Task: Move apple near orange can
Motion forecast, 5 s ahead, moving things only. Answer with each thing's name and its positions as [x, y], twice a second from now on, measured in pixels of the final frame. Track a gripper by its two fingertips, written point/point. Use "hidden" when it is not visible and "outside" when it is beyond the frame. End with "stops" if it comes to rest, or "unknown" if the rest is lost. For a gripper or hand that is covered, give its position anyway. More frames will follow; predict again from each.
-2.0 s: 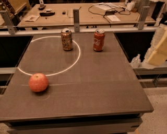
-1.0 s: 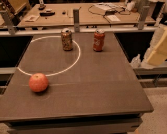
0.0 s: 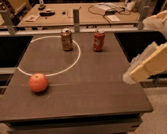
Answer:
robot gripper: [125, 79]/[144, 22] [107, 81]/[127, 32] [92, 83]/[111, 39] [79, 87]/[98, 46] [68, 95]/[90, 55] [57, 102]/[81, 64] [48, 106]/[71, 68] [42, 104]/[66, 69] [35, 99]/[62, 69] [29, 98]/[57, 68] [26, 97]/[51, 70]

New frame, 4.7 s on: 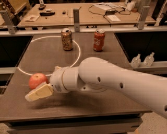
red apple: [39, 83] [36, 84] [34, 85] [34, 84] [42, 79] [50, 73] [54, 65] [55, 64] [59, 62] [59, 54] [60, 51]
robot gripper: [26, 98]/[56, 68] [25, 97]/[49, 71] [24, 95]/[43, 75] [25, 92]/[41, 76] [33, 87]/[49, 72] [40, 79]/[57, 67] [44, 69]/[62, 61] [46, 68]/[64, 60] [50, 66]/[67, 59] [50, 58]/[67, 50] [52, 55]/[68, 47]

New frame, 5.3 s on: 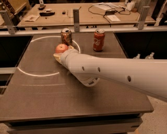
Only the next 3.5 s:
red apple: [62, 51] [64, 52] stops
robot gripper: [54, 55]/[70, 46] [56, 56]/[72, 48] [57, 56]/[73, 49] [57, 57]/[73, 50] [57, 57]/[73, 50] [52, 60]/[77, 50] [49, 63]/[81, 50] [48, 63]/[82, 49]

